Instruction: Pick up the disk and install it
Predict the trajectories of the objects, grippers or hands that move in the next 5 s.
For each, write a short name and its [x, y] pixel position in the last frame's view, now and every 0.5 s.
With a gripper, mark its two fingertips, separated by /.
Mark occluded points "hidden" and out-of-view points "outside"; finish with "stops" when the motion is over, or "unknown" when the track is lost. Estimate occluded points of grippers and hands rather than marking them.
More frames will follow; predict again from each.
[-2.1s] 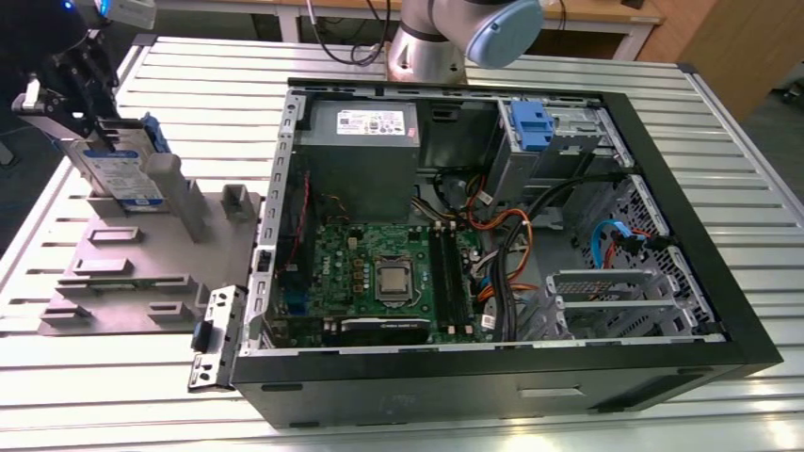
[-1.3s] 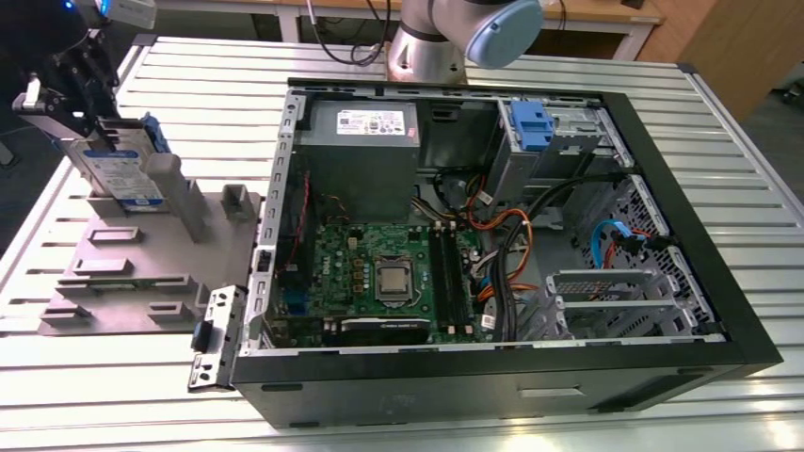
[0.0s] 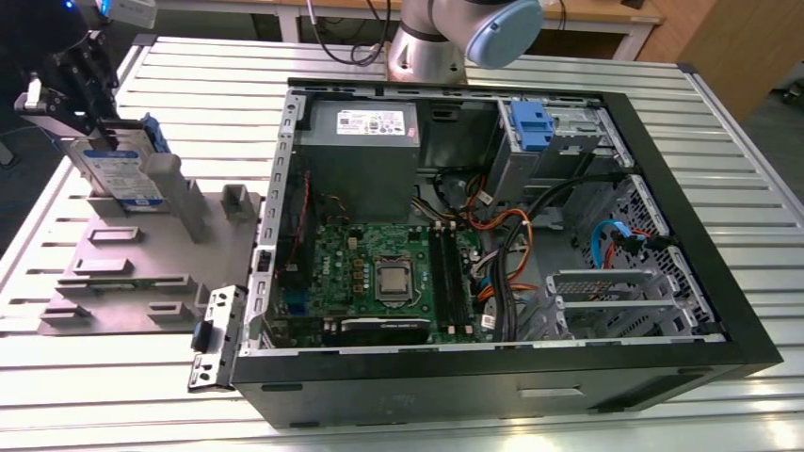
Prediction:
hard disk in blue caddy: [127, 168] [127, 168] [127, 168] [127, 168] [127, 168] [123, 162] [120, 158] [120, 157] [120, 157] [119, 156] [115, 149]
robot gripper: [104, 148]/[111, 134] [105, 148]/[111, 135] [106, 148]/[111, 136] [106, 148]/[111, 136] [106, 148]/[111, 136] [101, 141]/[106, 129] [98, 137]/[103, 124] [98, 136]/[103, 124] [97, 136]/[102, 123] [97, 136]/[102, 123] [91, 127]/[97, 115]

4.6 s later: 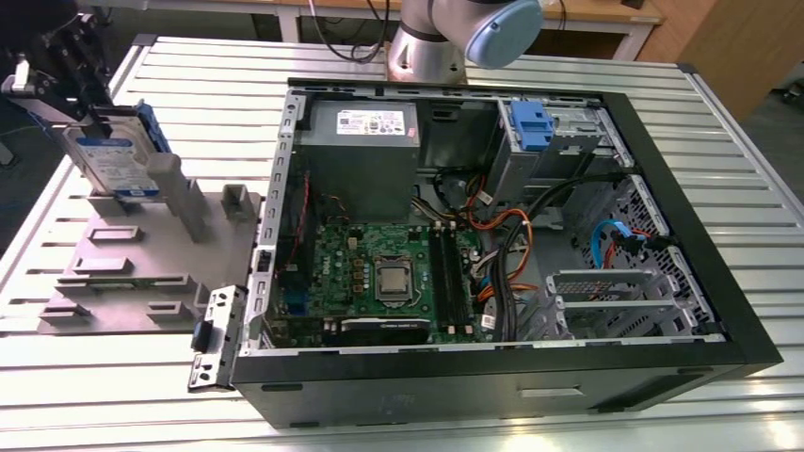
hard disk in blue caddy: [119, 156] [114, 147] [108, 137] [100, 124] [93, 110] [84, 93] [76, 79] [68, 67] [60, 54] [54, 44] [53, 42]
robot gripper: [97, 136]/[102, 123] [90, 125]/[96, 113] [82, 114]/[88, 102] [72, 99]/[79, 87] [60, 83]/[68, 70] [46, 63]/[54, 51] outside outside outside outside outside

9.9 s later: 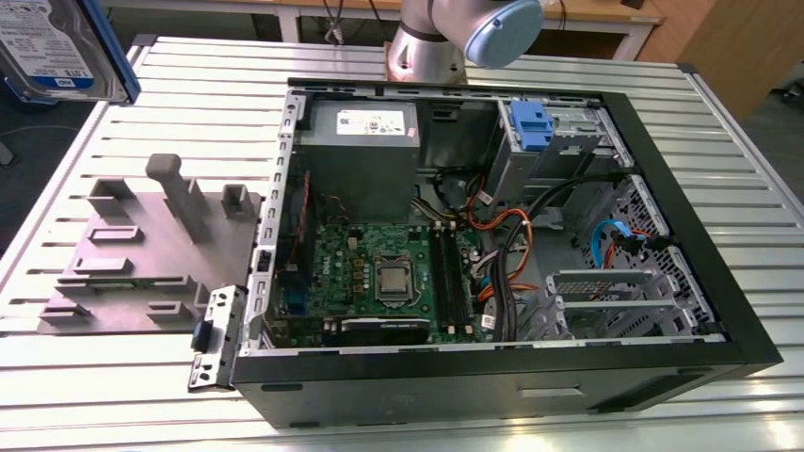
hard disk in blue caddy: [45, 26] [51, 26] [57, 26] [64, 26] [68, 25] [66, 21] [61, 13] stops

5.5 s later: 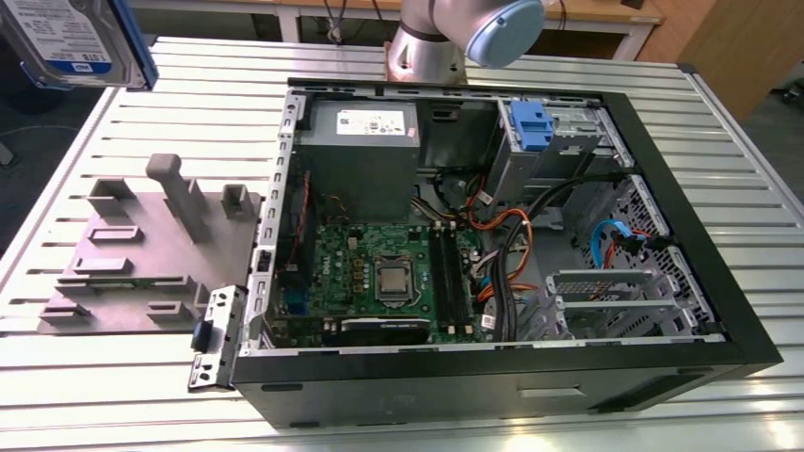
hard disk in blue caddy: [67, 9] [74, 9] [81, 9] [90, 9] [101, 10] [112, 10] [127, 11] [142, 11] [154, 11] [162, 12] [168, 13]

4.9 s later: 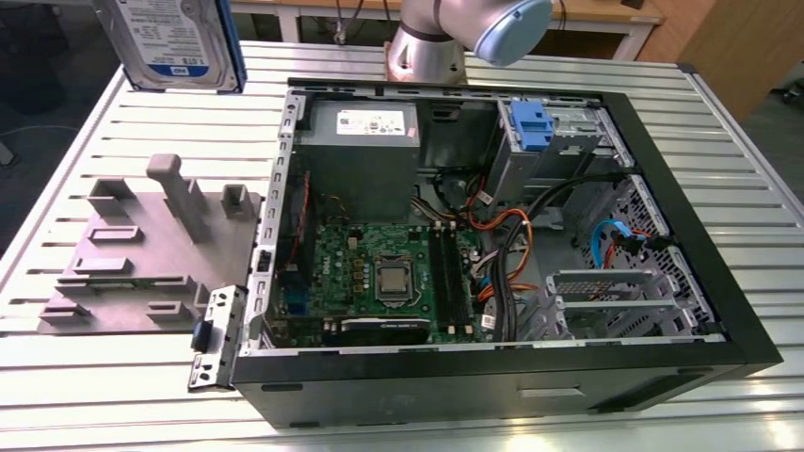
hard disk in blue caddy: [167, 13] [173, 13] [177, 13] [180, 13] [180, 13] [181, 13] [182, 13] [183, 13] [188, 13] [193, 13] [198, 13]

